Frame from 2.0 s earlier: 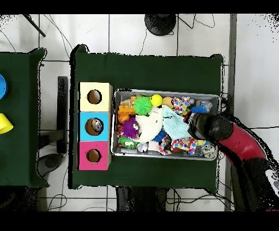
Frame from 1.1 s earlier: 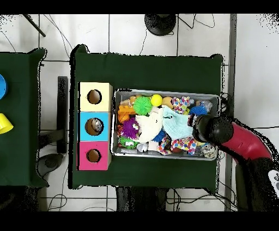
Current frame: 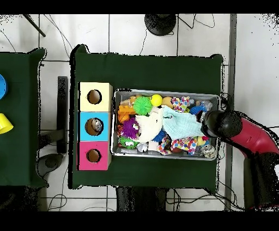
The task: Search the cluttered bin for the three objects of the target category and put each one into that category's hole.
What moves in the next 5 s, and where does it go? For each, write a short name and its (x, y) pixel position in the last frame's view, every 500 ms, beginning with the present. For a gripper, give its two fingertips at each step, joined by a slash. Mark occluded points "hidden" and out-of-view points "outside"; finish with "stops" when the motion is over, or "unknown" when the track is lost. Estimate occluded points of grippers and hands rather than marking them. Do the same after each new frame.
blue spiky ball with eyes: (199, 114) (199, 114) (198, 113) (198, 112) (198, 112) (198, 112) (198, 111) (200, 111) hidden hidden (198, 102)
gripper: (202, 116)/(210, 118) (203, 115)/(211, 117) (202, 111)/(210, 113) (201, 110)/(209, 111) (206, 112)/(206, 112) (205, 110)/(205, 110) (205, 109)/(205, 109) (207, 105)/(207, 105) (205, 103)/(205, 103) (203, 103)/(203, 103) (203, 102)/(203, 102)

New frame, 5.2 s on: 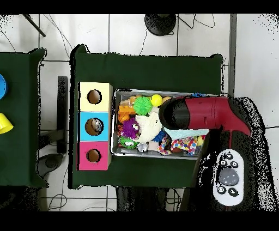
blue spiky ball with eyes: (198, 102) (192, 104) (179, 115) (171, 125) (176, 125) (178, 124) stops
gripper: (203, 101)/(203, 101) (197, 103)/(197, 103) (181, 115)/(181, 115) (174, 126)/(175, 126) (172, 126)/(182, 126) (172, 121)/(181, 123) (168, 119)/(176, 122) (161, 120)/(169, 124) (164, 122)/(172, 126) (181, 121)/(189, 125) (197, 116)/(205, 120)

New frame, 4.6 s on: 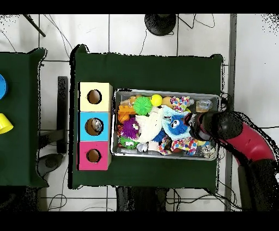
gripper: (186, 120)/(193, 124) (199, 115)/(206, 118) (202, 111)/(210, 114) (199, 107)/(207, 110) (201, 104)/(208, 107) (206, 100)/(213, 104) (211, 96)/(219, 100) (211, 96)/(219, 99) (211, 95)/(220, 98) (212, 95)/(220, 98) (210, 93)/(219, 96)

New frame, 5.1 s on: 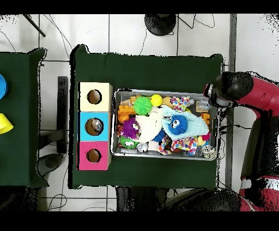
gripper: (210, 93)/(219, 95) (210, 92)/(218, 94) (209, 90)/(218, 92) (205, 91)/(214, 93) (200, 94)/(209, 95) stops

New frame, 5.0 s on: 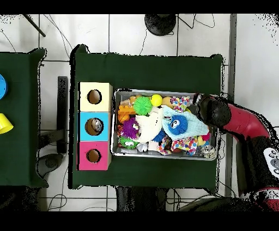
gripper: (199, 95)/(208, 97) (200, 95)/(208, 98) (199, 103)/(207, 106) (200, 113)/(207, 116) (202, 114)/(209, 116) (201, 115)/(208, 118) (200, 118)/(207, 120) (200, 117)/(207, 120) (201, 117)/(208, 120) (203, 115)/(210, 118) (202, 113)/(209, 115)

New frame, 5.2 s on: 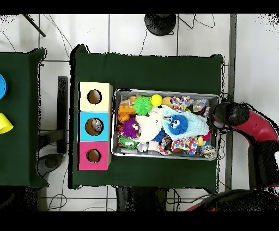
gripper: (202, 113)/(209, 115) (202, 113)/(209, 116) (202, 113)/(209, 116) (202, 113)/(209, 115) (203, 111)/(211, 113) (207, 107)/(215, 109) (208, 104)/(217, 106) (212, 97)/(220, 99) (212, 97)/(220, 99) (210, 96)/(218, 97) (205, 93)/(213, 94)

